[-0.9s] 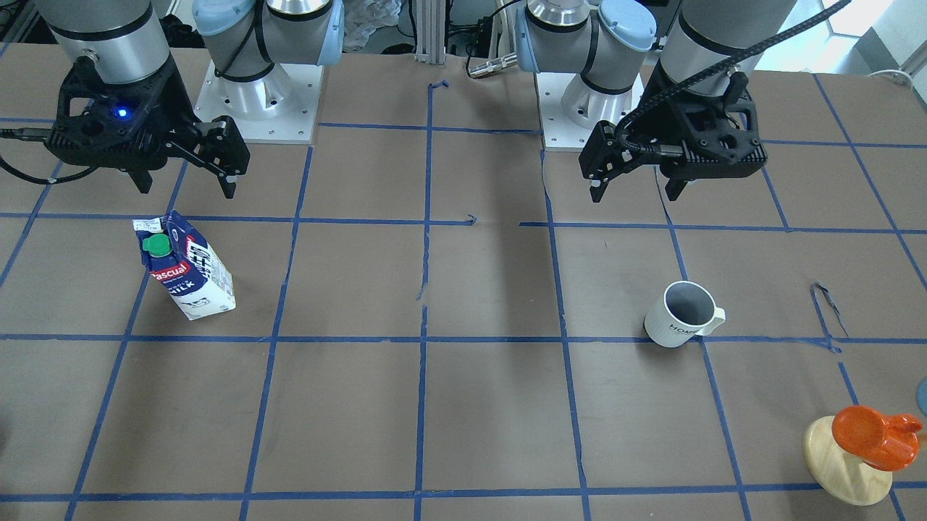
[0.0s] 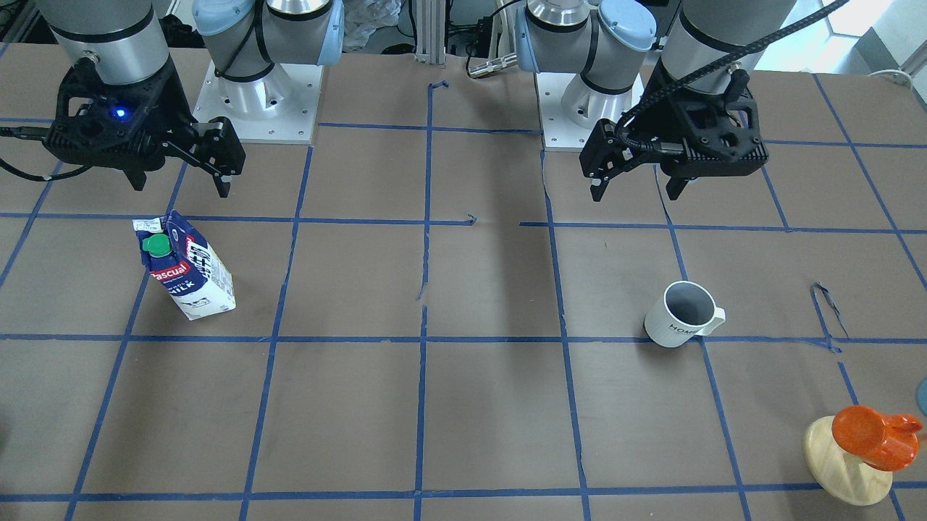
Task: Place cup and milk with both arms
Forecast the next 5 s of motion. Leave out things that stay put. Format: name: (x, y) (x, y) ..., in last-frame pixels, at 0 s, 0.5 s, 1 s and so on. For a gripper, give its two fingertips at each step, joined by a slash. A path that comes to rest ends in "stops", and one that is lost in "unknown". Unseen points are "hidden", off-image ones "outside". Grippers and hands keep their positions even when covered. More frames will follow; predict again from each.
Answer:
robot's left gripper: (666, 195)/(597, 197) (666, 195)/(598, 197) (667, 195)/(599, 196) (668, 194)/(599, 196) (668, 196)/(600, 197) (692, 218)/(626, 219) (705, 269)/(647, 270) (697, 305)/(643, 303) (672, 302)/(634, 301) (661, 302)/(657, 302) (660, 305)/(657, 305)
robot's right gripper: (222, 192)/(145, 185) (219, 192)/(142, 185) (219, 192)/(141, 185) (218, 192)/(141, 185) (217, 192)/(140, 184) (197, 196)/(116, 185) (195, 201)/(113, 193) (178, 217)/(98, 211) (160, 243)/(88, 239) (187, 250)/(123, 249) (193, 244)/(131, 242)

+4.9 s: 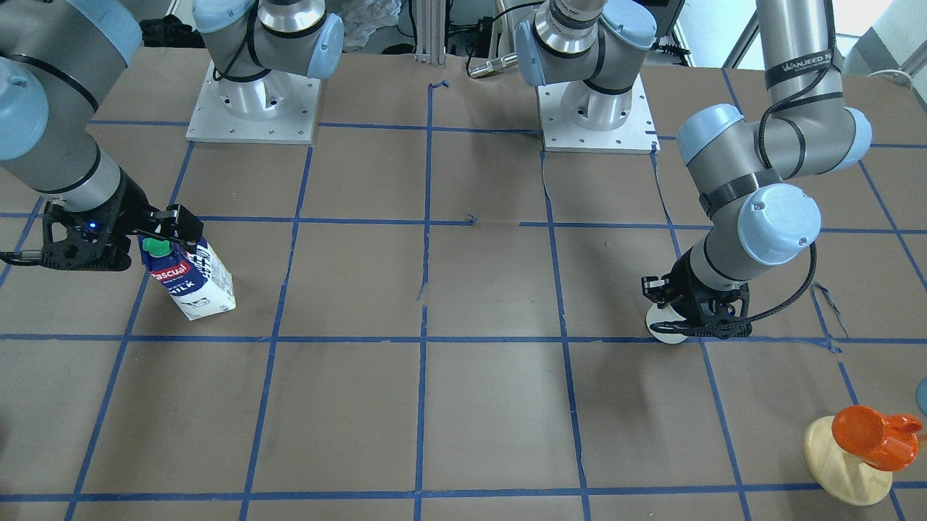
blue and white milk carton: (185, 268) (185, 268) (184, 269) (182, 274) (178, 282) (192, 285) (249, 282) (313, 279) (339, 276) (365, 274) (371, 276)
white mug: (679, 313) (597, 298) (515, 284) (464, 279) (426, 278) stops
robot's left gripper: (662, 304)/(659, 304) (600, 299)/(597, 299) (488, 274)/(486, 274) (420, 258)/(418, 259) (403, 266)/(399, 266) (426, 264)/(379, 266) (511, 252)/(447, 255) (601, 185)/(539, 185) (635, 172)/(577, 174) (648, 176)/(585, 179) (649, 183)/(583, 186)
robot's right gripper: (192, 245)/(131, 244) (191, 239)/(144, 238) (182, 239)/(154, 239) (173, 245)/(146, 245) (172, 250)/(145, 249) (193, 254)/(167, 253) (262, 250)/(237, 247) (320, 247)/(294, 244) (356, 241)/(331, 239) (372, 244)/(348, 243) (378, 251)/(351, 250)

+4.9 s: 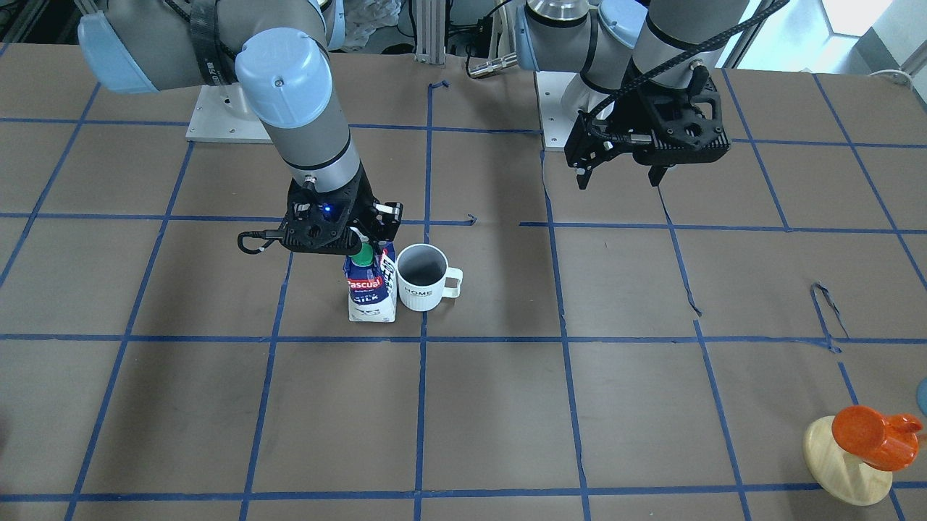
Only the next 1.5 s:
robot's right gripper: (377, 249)/(352, 247) (387, 261)/(330, 258) (354, 262)/(292, 260) (289, 245)/(221, 245)

